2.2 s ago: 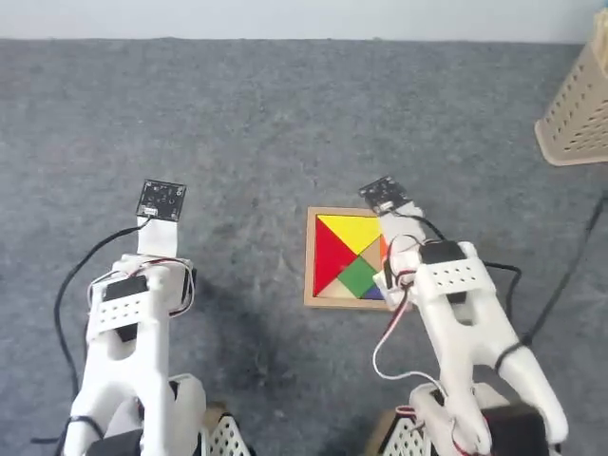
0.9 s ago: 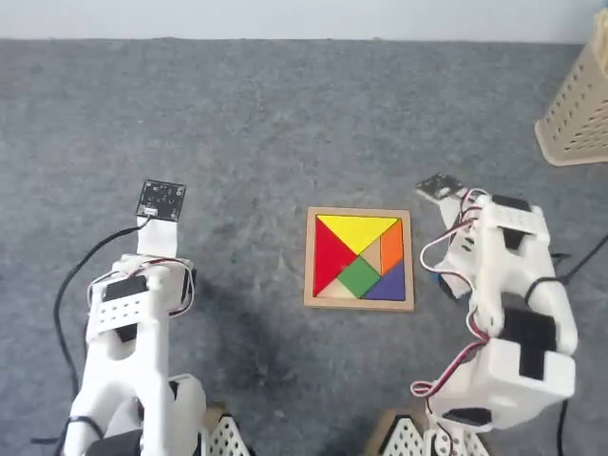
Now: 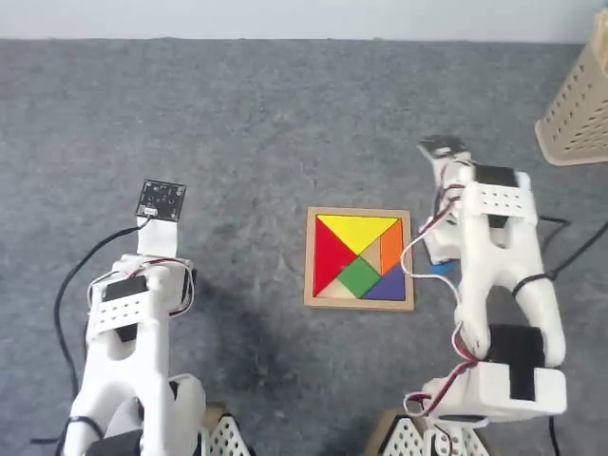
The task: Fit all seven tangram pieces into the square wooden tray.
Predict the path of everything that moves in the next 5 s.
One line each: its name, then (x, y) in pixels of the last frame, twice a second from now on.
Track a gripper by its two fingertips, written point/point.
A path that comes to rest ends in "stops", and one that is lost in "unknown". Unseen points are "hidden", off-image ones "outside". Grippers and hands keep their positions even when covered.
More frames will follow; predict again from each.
small blue triangle piece: (444, 269) (441, 271) (441, 269) (442, 261) (443, 252) hidden hidden hidden hidden hidden hidden
right gripper: (443, 258)/(460, 254) (439, 269)/(456, 260) (439, 265)/(455, 260) (441, 257)/(457, 253) (442, 249)/(459, 246) (386, 258)/(399, 250) (346, 275)/(352, 261) (349, 287)/(349, 271) (348, 289)/(349, 273) (343, 293)/(347, 278) (338, 297)/(345, 283)

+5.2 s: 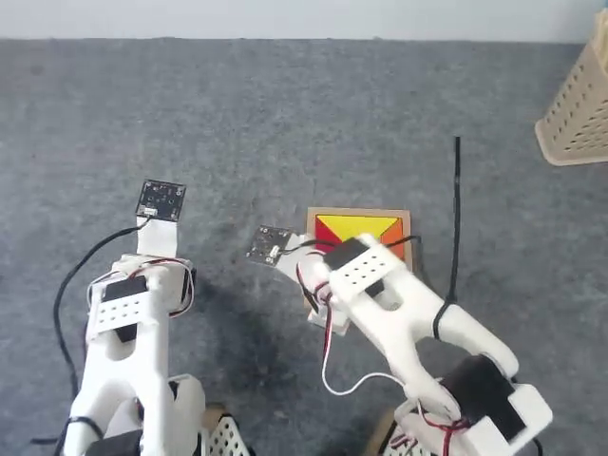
small blue triangle piece: hidden hidden hidden (349, 281) (345, 266) (336, 276) (336, 278) (335, 283) (334, 288) stops
right gripper: (336, 299)/(344, 285) (339, 294)/(349, 281) (342, 288)/(353, 278) (346, 277)/(360, 269) (354, 253)/(369, 249) (349, 259)/(362, 254) (337, 275)/(348, 269) (335, 280)/(347, 273) (334, 284)/(346, 278) (337, 286)/(348, 280) (345, 285)/(356, 279)

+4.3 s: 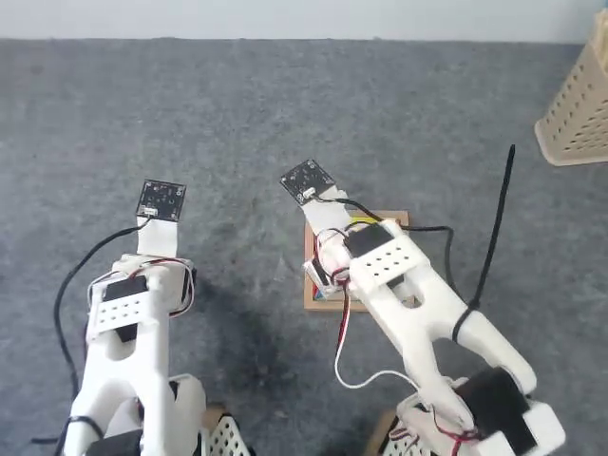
left gripper: (171, 281)/(184, 283) (171, 281)/(184, 283) (171, 281)/(184, 283) (171, 281)/(184, 283) (170, 278)/(185, 280) (168, 273)/(186, 275) (169, 272)/(186, 274) (175, 287)/(189, 289) (174, 286)/(202, 291) (174, 287)/(183, 289) (174, 287)/(183, 289)
right gripper: (333, 287)/(345, 280) (341, 285)/(353, 279) (349, 284)/(361, 278) (392, 277)/(404, 273) (418, 277)/(431, 274) (419, 283)/(432, 280) (421, 290)/(435, 286) (431, 298)/(443, 295) stops

